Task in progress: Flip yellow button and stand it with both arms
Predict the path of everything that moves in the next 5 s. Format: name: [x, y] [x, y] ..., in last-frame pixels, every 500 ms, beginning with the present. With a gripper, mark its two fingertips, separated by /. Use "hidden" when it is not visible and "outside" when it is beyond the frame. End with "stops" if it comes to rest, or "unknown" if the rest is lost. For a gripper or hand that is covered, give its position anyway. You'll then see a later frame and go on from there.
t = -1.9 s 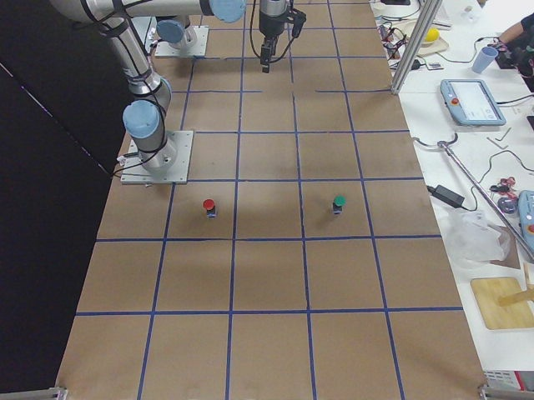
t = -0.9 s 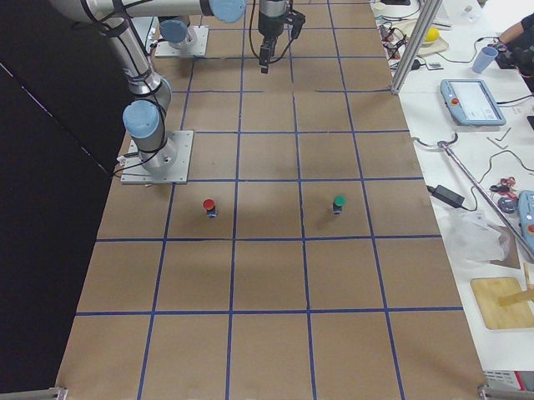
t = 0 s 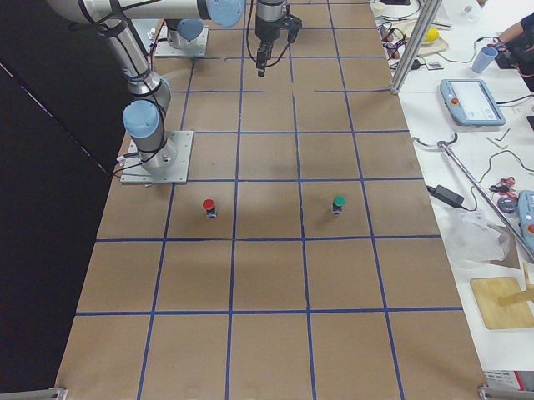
robot's left gripper: outside outside/[279, 4] [278, 2]/[281, 10] [278, 6]/[280, 13] [277, 7]/[280, 14] [276, 7]/[278, 13] [276, 9]/[278, 14] [276, 10]/[277, 13] [277, 14]/[277, 15] [275, 22]/[275, 19] [276, 11]/[275, 2]
robot's right gripper: [268, 61]/[262, 76] [267, 61]/[261, 76] [267, 61]/[261, 77] [267, 61]/[261, 77] [266, 61]/[260, 77] [267, 61]/[261, 77] [268, 61]/[261, 76] [268, 61]/[261, 76] [268, 60]/[261, 76] [269, 59]/[262, 75] [286, 49]/[271, 67]

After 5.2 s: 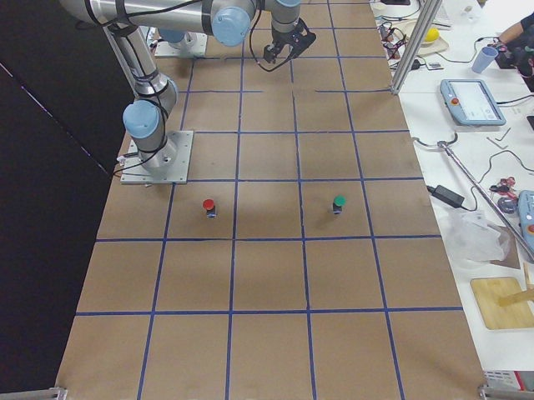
yellow push button: hidden hidden hidden hidden hidden hidden hidden hidden hidden [279, 47] [284, 88]
robot's left gripper: [274, 6]/outside [273, 0]/outside outside outside outside outside outside outside [274, 3]/outside [279, 8]/outside [286, 20]/[287, 7]
robot's right gripper: [293, 43]/[274, 59] [301, 20]/[278, 33] [293, 4]/[270, 15] outside/[265, 10] outside/[260, 7] outside/[254, 5] outside/[258, 4] outside/[261, 3] [273, 2]/[263, 6] [282, 38]/[274, 45] [290, 82]/[288, 92]

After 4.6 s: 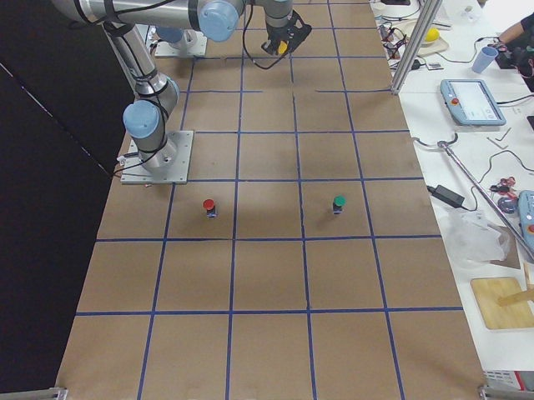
yellow push button: [279, 47] [285, 100] [288, 145] [283, 171] [283, 185] [284, 198] [283, 203] [280, 203] stops
robot's left gripper: [281, 11]/outside [287, 20]/[288, 10] [285, 7]/[287, 10] outside outside outside outside outside outside stops
robot's right gripper: [284, 47]/[277, 56] [292, 93]/[291, 103] [292, 143]/[296, 151] [283, 166]/[291, 173] [281, 187]/[289, 192] [281, 198]/[290, 202] [281, 198]/[290, 203] [278, 198]/[287, 203] [273, 197]/[287, 204] [270, 187]/[287, 204] [279, 158]/[290, 178]

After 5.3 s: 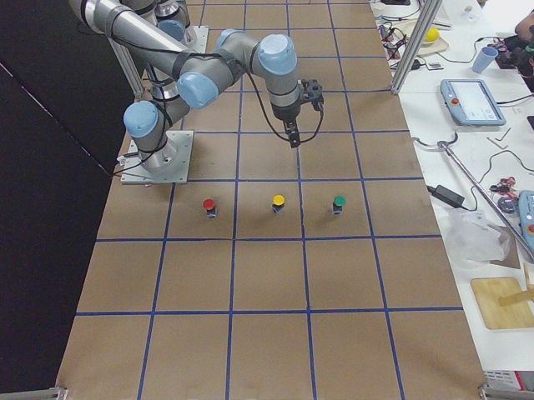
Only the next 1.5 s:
robot's right gripper: [287, 125]/[294, 148] [289, 90]/[288, 111] [283, 66]/[277, 84] [279, 59]/[273, 76]

